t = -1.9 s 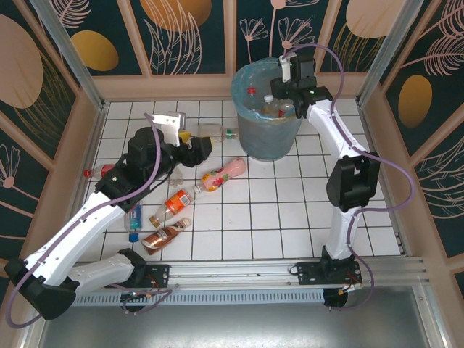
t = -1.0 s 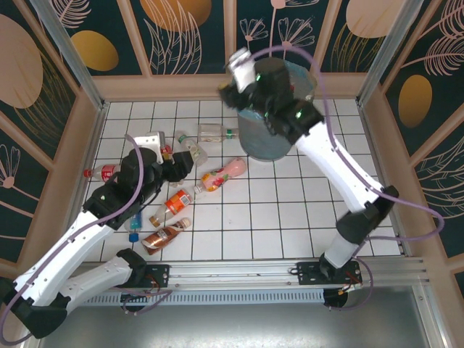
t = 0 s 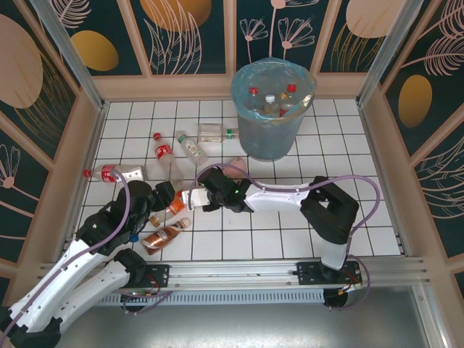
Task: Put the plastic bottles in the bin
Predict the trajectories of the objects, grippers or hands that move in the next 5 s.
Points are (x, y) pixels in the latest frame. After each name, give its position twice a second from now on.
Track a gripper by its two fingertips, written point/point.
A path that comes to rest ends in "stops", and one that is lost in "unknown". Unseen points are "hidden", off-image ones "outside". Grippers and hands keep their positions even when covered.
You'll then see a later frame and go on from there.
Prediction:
pink bottle with fruit label: (223, 175) (223, 175) (224, 177) (228, 179) (232, 182) (235, 185) (239, 175) (247, 117) (262, 104) (268, 98) (258, 103)
robot's left gripper: (149, 191)/(168, 185) (148, 192)/(168, 186) (148, 192)/(167, 186) (148, 192)/(167, 186) (148, 192)/(167, 187) (148, 192)/(167, 187) (148, 192)/(168, 187) (156, 154)/(176, 151) (192, 124)/(211, 124) (193, 133)/(211, 134) (192, 135)/(211, 136)
robot's right gripper: (203, 200)/(200, 183) (197, 196)/(194, 181) (196, 190)/(195, 183) (199, 189)/(198, 184) (209, 190)/(208, 184) (211, 195)/(210, 185) (209, 190)/(209, 183) (211, 93)/(216, 85) (272, 43)/(279, 39) (260, 77)/(267, 73) (255, 88)/(265, 83)

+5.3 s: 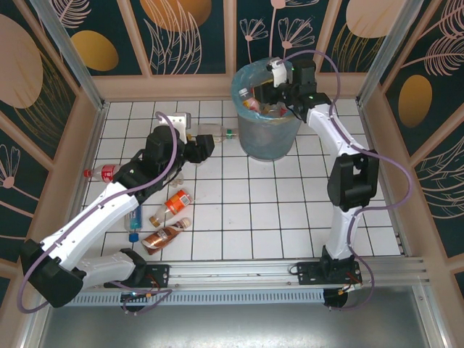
clear cola bottle with red label: (167, 159) (167, 159) (167, 159) (167, 159) (169, 159) (173, 159) (174, 142) (181, 115) (195, 130) (205, 141) (208, 138)
robot's left gripper: (191, 136)/(210, 136) (173, 140)/(193, 138) (154, 169)/(175, 163) (151, 163)/(171, 154) (161, 170)/(179, 162) (167, 171)/(180, 166) (157, 146)/(168, 143) (174, 135)/(186, 139) (195, 149)/(203, 158) (197, 154)/(204, 164) (196, 153)/(204, 165)
robot's right gripper: (254, 89)/(261, 86) (255, 70)/(266, 68) (208, 105)/(221, 99) (210, 122)/(222, 117) (221, 126)/(234, 120) (223, 129)/(236, 122) (226, 125)/(239, 118) (225, 119)/(239, 105) (222, 111)/(232, 98) (216, 116)/(222, 106) (218, 113)/(220, 109)

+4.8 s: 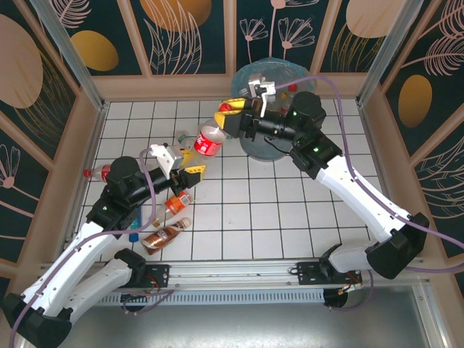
pink bottle with fruit label: (253, 106) hidden (253, 106) (254, 113) (255, 120) (255, 121) (255, 121) hidden hidden hidden hidden
clear cola bottle with red label: (206, 142) (212, 133) (265, 65) (271, 86) (278, 108) (280, 114) stops
robot's left gripper: (197, 155)/(204, 165) (184, 143)/(204, 165) (166, 138)/(193, 153) (168, 141)/(195, 154) (169, 141)/(195, 154) (167, 142)/(193, 154) (146, 142)/(173, 140) (138, 150)/(158, 137) (123, 160)/(135, 136) (121, 182)/(129, 158) (125, 180)/(135, 160)
robot's right gripper: (216, 115)/(220, 107) (225, 98)/(228, 94) (273, 31)/(282, 28) (275, 78)/(282, 76) (279, 96)/(285, 94) (278, 98)/(289, 95) (268, 80)/(295, 73) (244, 95)/(271, 84) (240, 116)/(263, 107) (240, 121)/(263, 111) (240, 124)/(263, 114)

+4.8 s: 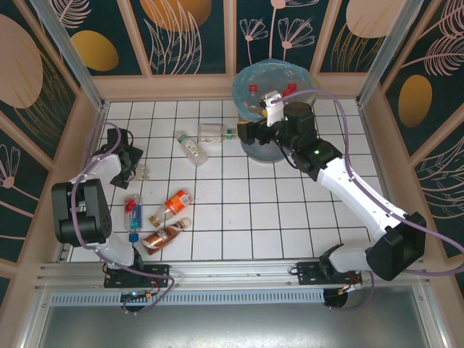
clear cola bottle with red label: (118, 173) (118, 172) (118, 172) (118, 171) (119, 172) (120, 171) (115, 156) (127, 112) (185, 110) (222, 126) (227, 130)
robot's left gripper: (124, 180)/(134, 158) (126, 185)/(136, 167) (126, 182)/(135, 168) (99, 153)/(110, 136) (117, 179)/(130, 160) (127, 186)/(138, 170) (122, 172)/(130, 161) (121, 125)/(133, 118) (186, 129)/(199, 136) (213, 140)/(224, 151) (215, 141)/(226, 152)
robot's right gripper: (240, 123)/(263, 113) (240, 125)/(263, 114) (241, 125)/(263, 114) (245, 120)/(268, 109) (246, 120)/(269, 108) (248, 122)/(271, 110) (249, 122)/(272, 111) (251, 115)/(275, 103) (252, 105)/(269, 88) (249, 97)/(261, 85) (245, 99)/(249, 94)

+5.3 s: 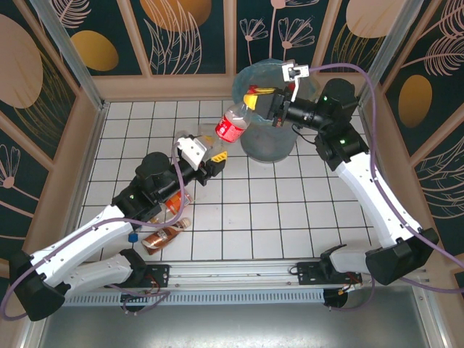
pink bottle with fruit label: hidden (255, 121) (255, 121) (255, 121) (256, 125) (258, 134) stops
clear cola bottle with red label: (227, 130) (243, 98) (277, 76) (279, 103) (281, 113) (282, 117) (283, 117) (283, 116) (283, 116) hidden hidden
robot's left gripper: (215, 140)/(226, 151) (192, 126)/(220, 145) (168, 127)/(200, 136) (171, 130)/(203, 139) (173, 132)/(205, 141) (174, 132)/(205, 141) (172, 133)/(204, 142) (168, 133)/(200, 141) (164, 136)/(196, 143) (155, 141)/(188, 141) (162, 172)/(192, 173)
robot's right gripper: (247, 97)/(248, 96) (269, 67)/(272, 64) (285, 47)/(292, 45) (280, 73)/(287, 71) (279, 94)/(285, 93) (284, 96)/(290, 94) (277, 93)/(289, 90) (275, 82)/(282, 80) (275, 95)/(278, 94) (265, 73)/(282, 69) (247, 115)/(264, 107)

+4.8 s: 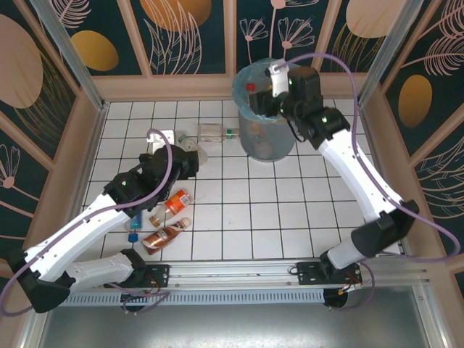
clear bottle with orange label: (173, 207) (173, 207) (173, 207) (173, 211) (173, 213) (171, 214) (167, 216) (163, 220) stops
brown coffee bottle: (165, 236) (165, 236) (165, 236) (166, 238) (174, 245) (185, 253) (199, 257) (210, 259) (208, 259) (220, 238) (236, 179)
robot's left gripper: (158, 154)/(190, 153) (169, 184)/(196, 190) (172, 193)/(196, 202) (175, 198)/(193, 208) (176, 180)/(192, 187) (169, 179)/(192, 185) (183, 205)/(206, 209) (204, 236)/(224, 239) (206, 243)/(218, 244) (222, 225)/(231, 226) (234, 137)/(244, 141)
robot's right gripper: (253, 95)/(270, 89) (242, 124)/(257, 115) (246, 121)/(263, 111) (246, 122)/(264, 111) (246, 122)/(264, 112) (248, 122)/(266, 112) (244, 126)/(261, 116) (246, 129)/(263, 119) (247, 129)/(265, 119) (248, 128)/(265, 118) (261, 91)/(279, 80)

